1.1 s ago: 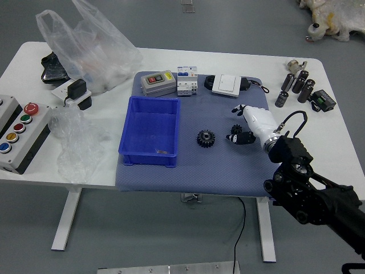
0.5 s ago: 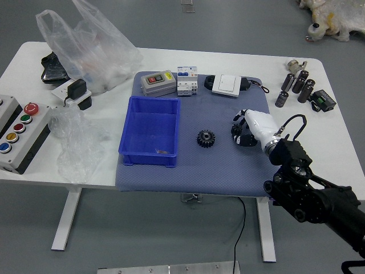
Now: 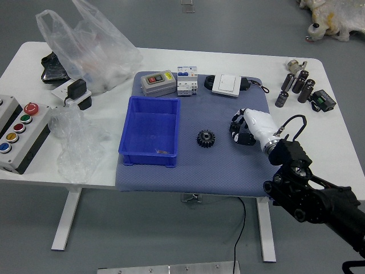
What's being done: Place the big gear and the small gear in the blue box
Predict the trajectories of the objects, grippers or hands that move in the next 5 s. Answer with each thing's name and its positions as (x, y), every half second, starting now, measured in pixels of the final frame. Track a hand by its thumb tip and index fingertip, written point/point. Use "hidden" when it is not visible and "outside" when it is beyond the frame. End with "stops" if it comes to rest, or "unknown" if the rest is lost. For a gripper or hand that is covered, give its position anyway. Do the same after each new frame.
small black gear: (235, 128) (224, 109) (164, 116) (168, 138) stops
big black gear: (206, 139) (206, 139) (206, 139) (206, 139) (206, 139) (206, 139) (206, 139) (206, 138) (207, 129) (195, 117) (171, 128)
white and black robot hand: (233, 134)/(232, 121) (221, 115)/(221, 100) (163, 122)/(159, 106) (160, 132)/(156, 104) (180, 135)/(181, 97) (204, 140)/(212, 104) (200, 149)/(207, 116) (203, 145)/(206, 128) (204, 135)/(207, 121) (193, 125)/(195, 109) (168, 126)/(167, 104)

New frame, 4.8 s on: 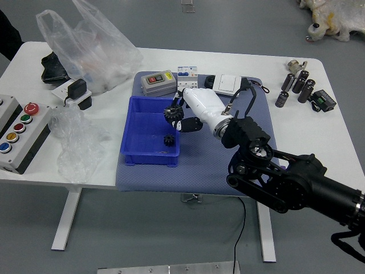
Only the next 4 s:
big black gear: (173, 114) (167, 150) (167, 146) stops
white and black robot hand: (173, 123)/(173, 105) (161, 131)/(158, 102) (201, 92)/(211, 63) (275, 87)/(285, 57) outside outside outside outside outside

